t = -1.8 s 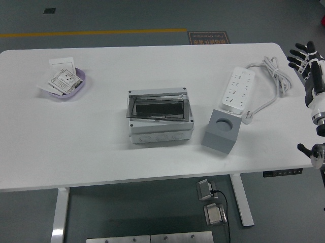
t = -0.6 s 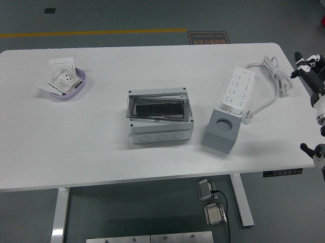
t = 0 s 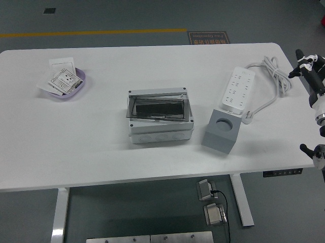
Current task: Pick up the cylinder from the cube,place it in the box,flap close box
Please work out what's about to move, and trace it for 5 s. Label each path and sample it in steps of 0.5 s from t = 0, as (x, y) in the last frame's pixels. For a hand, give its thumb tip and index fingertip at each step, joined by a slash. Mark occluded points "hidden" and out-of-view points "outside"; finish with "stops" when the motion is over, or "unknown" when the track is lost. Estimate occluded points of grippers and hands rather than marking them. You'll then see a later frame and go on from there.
black and white robot hand: (298, 51)/(308, 62) (298, 51)/(307, 62) (299, 49)/(306, 61) (300, 49)/(306, 61) (301, 49)/(305, 61) (302, 49)/(302, 63) (304, 47)/(299, 66) (308, 46)/(299, 69) (306, 47)/(298, 71) (302, 48)/(296, 72) (303, 47)/(297, 72)

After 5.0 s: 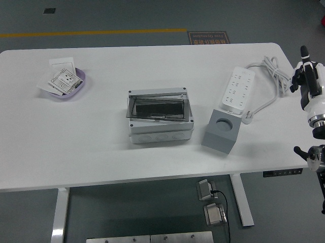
black and white robot hand: (303, 47)/(297, 72) (301, 45)/(295, 71) (297, 45)/(295, 71) (295, 46)/(295, 72) (295, 47)/(295, 72) (294, 49)/(294, 74) (304, 45)/(294, 74) (307, 43)/(295, 73) (320, 39)/(302, 73) (317, 41)/(299, 69) (301, 47)/(281, 67)

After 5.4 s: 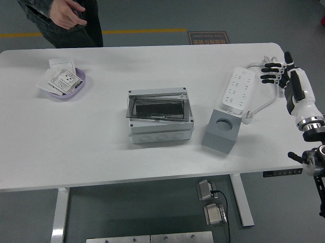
transparent box lid: (158, 109) (160, 104) (159, 84) (158, 78) (158, 85) stops
black and white robot hand: (287, 53)/(265, 65) (290, 51)/(269, 58) (296, 50)/(277, 52) (298, 50)/(282, 49) (300, 50)/(284, 49) (306, 50)/(289, 47) (302, 50)/(289, 46) (294, 52)/(282, 48) (284, 55)/(271, 53) (278, 58)/(263, 56) (281, 54)/(266, 52)
human hand on the left: (84, 10)/(86, 23) (153, 111)/(161, 115) (154, 77)/(158, 82) (152, 71)/(154, 77) (154, 77)/(156, 83) (154, 74)/(157, 80) (153, 75)/(156, 82) (152, 76)/(154, 82) (140, 80)/(142, 86) (131, 83)/(133, 89) (128, 80)/(126, 87)
human hand on the right: outside (183, 2)/(185, 5) (199, 28)/(199, 34) (194, 38)/(194, 43) (198, 39)/(198, 44) (196, 42)/(196, 48) (198, 43)/(197, 48) (195, 45)/(196, 51) (188, 68)/(188, 74) (182, 82)/(183, 88) (164, 97)/(152, 107)

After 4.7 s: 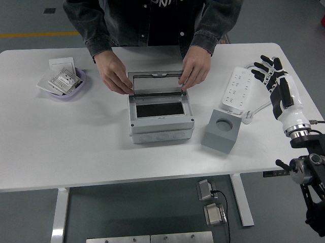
orange cylinder: hidden hidden (212, 115) (227, 119) stops
black and white robot hand: (276, 59)/(262, 57) (284, 52)/(270, 49) (306, 40)/(291, 37) (324, 36)/(315, 34) (324, 39)/(315, 34) (266, 89)/(261, 59) (234, 94)/(252, 69) (223, 92)/(243, 69) (222, 91)/(236, 75) (218, 98)/(228, 85) (213, 104)/(223, 91)
human hand on the left: (131, 84)/(133, 90) (127, 77)/(121, 85) (119, 71)/(111, 77) (104, 52)/(96, 56) (41, 11)/(38, 14) outside outside outside outside outside outside
human hand on the right: (180, 82)/(182, 88) (152, 107)/(133, 120) (189, 106)/(195, 114) (221, 110)/(230, 113) (167, 43)/(172, 44) (41, 48)/(47, 50) outside outside outside outside outside

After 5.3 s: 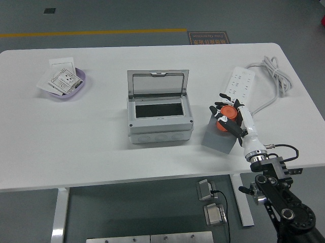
orange cylinder: (227, 118) (227, 118) (225, 118) (226, 113) (222, 101) (197, 94) (175, 95) (165, 100) (161, 101) (162, 107) (164, 109)
black and white robot hand: (211, 107)/(220, 95) (212, 112)/(220, 96) (217, 112)/(219, 96) (218, 108)/(216, 95) (210, 98)/(206, 90) (183, 97)/(178, 89) (162, 101)/(157, 93) (154, 106)/(149, 100) (149, 108)/(143, 102) (143, 113)/(140, 98) (138, 112)/(139, 93)

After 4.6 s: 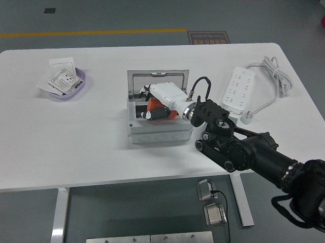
transparent box lid: (158, 84) (158, 84) (158, 84) (158, 84) (158, 84) (158, 84) (158, 84) (158, 84) (158, 86) (158, 91) (158, 96)
black and white robot hand: (142, 114)/(139, 97) (137, 111)/(139, 92) (132, 103)/(137, 82) (133, 75)/(138, 50) (137, 63)/(143, 40) (150, 64)/(158, 45) (160, 71)/(169, 56) (159, 82)/(166, 66) (154, 91)/(159, 72) (153, 102)/(158, 83) (153, 112)/(158, 92)
human hand on the left: outside outside (31, 44)/(25, 47) (64, 27)/(62, 30) (90, 23)/(89, 26) (93, 25)/(94, 28) outside outside outside outside (78, 9)/(83, 7)
human hand on the right: outside outside (131, 10)/(133, 12) (177, 66)/(176, 77) (165, 69)/(166, 81) (153, 63)/(156, 79) (146, 70)/(151, 91) stops

